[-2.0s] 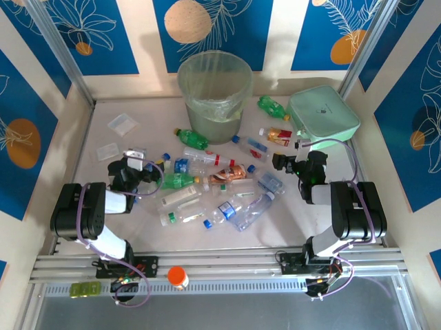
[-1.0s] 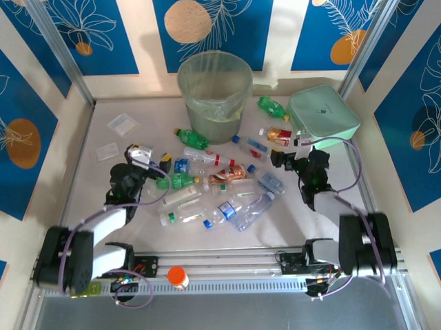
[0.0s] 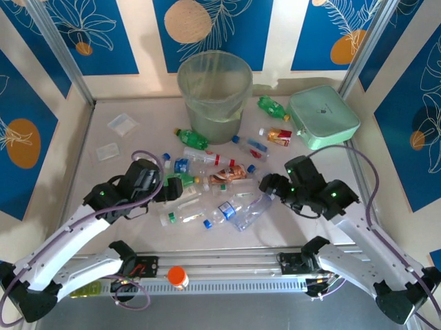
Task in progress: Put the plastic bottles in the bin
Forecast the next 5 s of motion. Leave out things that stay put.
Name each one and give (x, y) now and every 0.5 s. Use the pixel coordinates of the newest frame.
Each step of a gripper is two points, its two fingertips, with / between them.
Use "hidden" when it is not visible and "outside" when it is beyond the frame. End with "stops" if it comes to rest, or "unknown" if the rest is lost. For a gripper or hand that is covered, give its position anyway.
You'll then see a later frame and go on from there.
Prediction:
clear bottle with purple label: (252, 211) (252, 211) (252, 212) (254, 212) (251, 195) (249, 177) (235, 168) (221, 159) (227, 159) (228, 158) (224, 133)
robot's left gripper: (151, 187)/(177, 184) (151, 182)/(177, 180) (154, 178)/(180, 178) (153, 180)/(178, 180) (152, 182)/(177, 182) (165, 178)/(188, 181) (193, 173)/(207, 181) (214, 168)/(219, 174) (222, 167)/(224, 170) (228, 167)/(230, 170) (230, 152)/(231, 153)
robot's right gripper: (265, 186)/(284, 197) (262, 200)/(275, 215) (259, 200)/(270, 215) (260, 203)/(268, 212) (266, 202)/(272, 209) (254, 165)/(261, 169) (232, 138)/(237, 140) (220, 148)/(224, 149) (227, 147)/(231, 148) (229, 147)/(232, 148) (244, 142)/(254, 145)

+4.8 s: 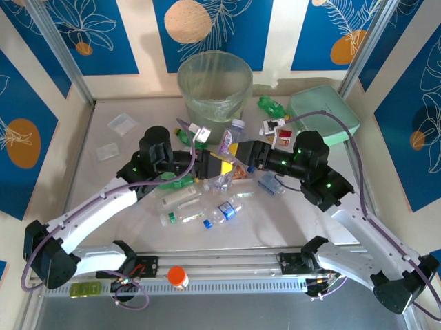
clear bottle with purple label: (228, 157) (217, 96) (213, 74) hidden hidden hidden hidden hidden hidden hidden hidden
blue-capped bottle with blue label: (224, 212) (224, 212) (224, 212) (224, 212) (224, 212) (224, 212) (224, 212) (224, 212) (223, 213) (225, 200) (229, 178)
robot's left gripper: (230, 164)/(232, 167) (218, 107)/(224, 106) (214, 73)/(223, 71) (209, 88)/(223, 86) (206, 85)/(223, 83) (191, 94)/(210, 93) (168, 157)/(186, 156) (160, 170)/(179, 171) (158, 178)/(177, 178) (158, 179)/(176, 180) (161, 180)/(179, 181)
robot's right gripper: (231, 146)/(238, 148) (264, 149)/(275, 151) (275, 168)/(286, 169) (280, 181)/(292, 182) (278, 179)/(291, 180) (266, 171)/(279, 175) (245, 186)/(259, 194) (233, 195)/(247, 209) (229, 197)/(241, 210) (230, 198)/(240, 209) (232, 190)/(243, 199)

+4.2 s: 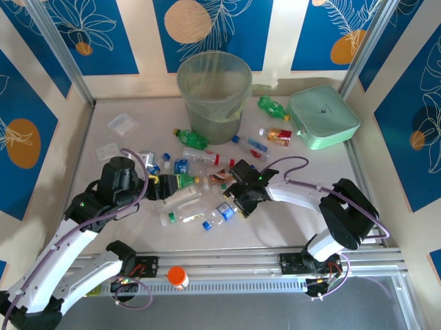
blue-capped bottle with blue label: (223, 213) (227, 191) (231, 169) (235, 147) (225, 127) (215, 107) (206, 93) hidden hidden hidden hidden
robot's right gripper: (229, 198)/(241, 210) (231, 196)/(242, 206) (235, 187)/(246, 194) (245, 129)/(256, 134) (236, 61)/(247, 67) (221, 61)/(231, 66) (202, 84)/(216, 85) (201, 86)/(218, 87) (206, 65)/(224, 66) (212, 128)/(230, 124) (240, 167)/(256, 168)

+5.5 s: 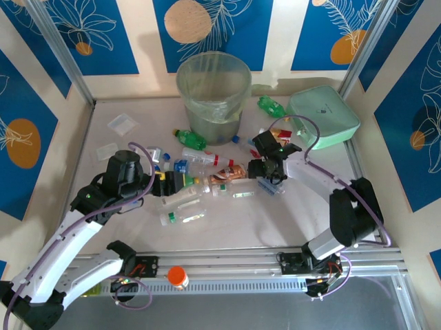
blue-tinted bottle with blue cap: (267, 181) (267, 181) (269, 189) (266, 201) (267, 201) (269, 186) (269, 181) (269, 177) (261, 158) (240, 115) (220, 72)
robot's left gripper: (164, 175)/(183, 177) (163, 176)/(182, 178) (163, 176)/(182, 178) (163, 176)/(182, 178) (163, 176)/(182, 179) (162, 176)/(181, 179) (161, 177)/(180, 180) (161, 177)/(180, 180) (161, 176)/(180, 180) (159, 174)/(178, 177) (153, 174)/(172, 177)
robot's right gripper: (256, 173)/(277, 173) (259, 174)/(280, 174) (259, 180)/(278, 184) (256, 192)/(278, 198) (264, 193)/(278, 197) (263, 178)/(277, 180) (264, 181)/(282, 182) (266, 184)/(280, 184) (262, 165)/(275, 166) (236, 118)/(246, 119) (216, 69)/(225, 72)

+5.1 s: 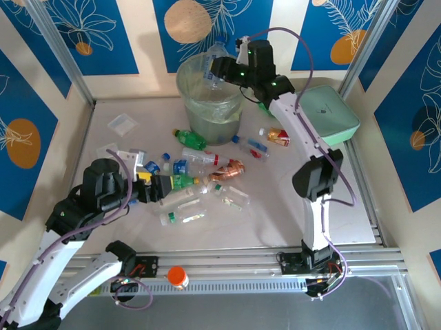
white-capped bottle with blue label: (134, 195) (134, 195) (134, 195) (134, 195) (134, 195) (134, 194) (133, 194) (132, 193) (141, 188) (164, 176) (187, 165)
robot's left gripper: (152, 175)/(172, 178) (149, 175)/(169, 178) (148, 176)/(168, 179) (134, 180)/(158, 178) (115, 202)/(136, 182) (115, 218)/(123, 192) (123, 209)/(127, 185) (130, 205)/(133, 185) (125, 198)/(127, 183) (144, 170)/(149, 158) (190, 153)/(194, 149)
robot's right gripper: (213, 66)/(222, 69) (207, 80)/(219, 83) (206, 79)/(220, 82) (207, 83)/(222, 83) (239, 141)/(254, 140) (253, 158)/(267, 157) (259, 162)/(273, 160) (260, 163)/(274, 162) (257, 164)/(271, 163) (240, 167)/(254, 165) (219, 169)/(231, 166)

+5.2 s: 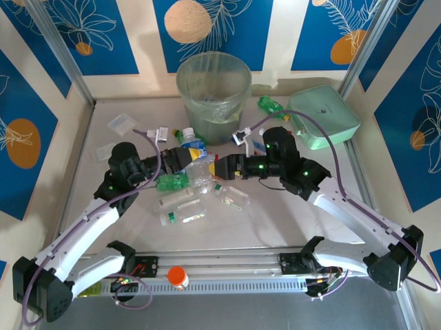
white-capped bottle with blue label: (196, 160) (198, 160) (201, 162) (215, 146) (221, 107) hidden hidden hidden hidden hidden hidden
robot's left gripper: (196, 154)/(199, 152) (198, 153)/(200, 153) (196, 155)/(201, 154) (175, 159)/(188, 160) (162, 173)/(178, 177) (148, 173)/(169, 180) (144, 174)/(166, 181) (139, 171)/(164, 178) (140, 171)/(165, 176) (155, 178)/(178, 185) (167, 192)/(187, 198)
robot's right gripper: (210, 168)/(222, 166) (197, 167)/(202, 167) (202, 170)/(205, 169) (216, 162)/(221, 162) (223, 111)/(230, 113) (216, 72)/(224, 75) (213, 77)/(223, 82) (209, 78)/(222, 83) (211, 70)/(224, 75) (220, 70)/(236, 73) (233, 137)/(249, 135)

